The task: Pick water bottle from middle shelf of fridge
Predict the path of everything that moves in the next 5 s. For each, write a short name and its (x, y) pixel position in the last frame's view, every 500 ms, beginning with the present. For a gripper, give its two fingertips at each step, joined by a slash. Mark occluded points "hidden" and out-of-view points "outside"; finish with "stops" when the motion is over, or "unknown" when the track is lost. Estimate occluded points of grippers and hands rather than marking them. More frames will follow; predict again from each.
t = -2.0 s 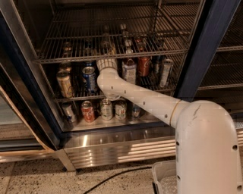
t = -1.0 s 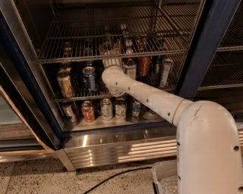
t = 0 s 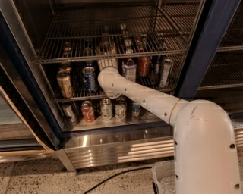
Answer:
clear water bottle: (107, 51) (107, 51) (106, 51) (106, 52) (105, 55) (106, 55) (107, 55) stops
robot gripper with yellow fingers: (98, 47)/(114, 43) (99, 46)/(112, 43) (99, 46)/(112, 43) (99, 47)/(111, 44) (98, 49)/(111, 46) (98, 50)/(112, 47) (99, 51)/(114, 47) (103, 51)/(116, 48) (103, 52)/(117, 49) (102, 52)/(116, 49) (101, 52)/(115, 50)

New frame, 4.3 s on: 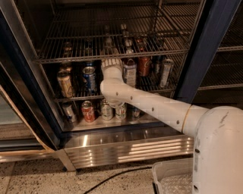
robot gripper with yellow fingers: (102, 52)/(116, 49) (101, 52)/(115, 50) (100, 53)/(114, 50) (100, 53)/(114, 50) (100, 53)/(114, 50) (100, 53)/(114, 50) (99, 53)/(114, 50) (96, 56)/(115, 52) (95, 57)/(116, 52) (97, 52)/(117, 48) (99, 50)/(117, 46)

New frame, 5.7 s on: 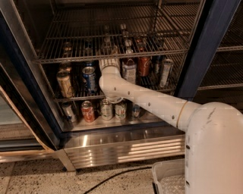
clear water bottle: (109, 55) (108, 55) (107, 55) (106, 55) (105, 55) (106, 55) (107, 55) (106, 56) (106, 57) (106, 58) (106, 59)
robot gripper with yellow fingers: (101, 49)/(115, 46) (100, 51)/(115, 48) (100, 52)/(114, 49) (99, 52)/(113, 50) (98, 52)/(112, 50) (99, 53)/(113, 50) (100, 53)/(115, 51) (99, 55)/(113, 52) (98, 56)/(113, 53) (99, 57)/(113, 54) (98, 58)/(113, 55)

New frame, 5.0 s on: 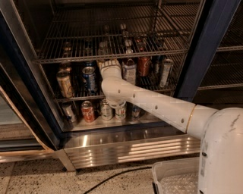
clear water bottle: (106, 59) (108, 58) (109, 58) (108, 60) (108, 62) (108, 65) (108, 67) (107, 65) (107, 65) stops
robot gripper with yellow fingers: (98, 58)/(113, 55) (100, 56)/(115, 54) (101, 56)/(116, 53) (100, 59)/(116, 56) (99, 61)/(116, 58) (99, 62)/(115, 59) (99, 64)/(115, 60) (97, 62)/(114, 59) (97, 63)/(114, 59) stops

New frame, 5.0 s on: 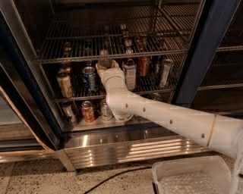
clear water bottle: (106, 67) (107, 68) (109, 69) (109, 70) (109, 71) (110, 77) (111, 79) (108, 75) (106, 71) (112, 74) (116, 78)
robot gripper with yellow fingers: (96, 64)/(113, 61) (98, 66)/(114, 62) (101, 66)/(117, 63) (101, 68)/(116, 64) (101, 69)/(116, 66) (102, 74)/(118, 71) (102, 76)/(118, 73) (98, 73)/(115, 69) (96, 69)/(114, 65) (100, 71)/(119, 66) (103, 76)/(124, 70)

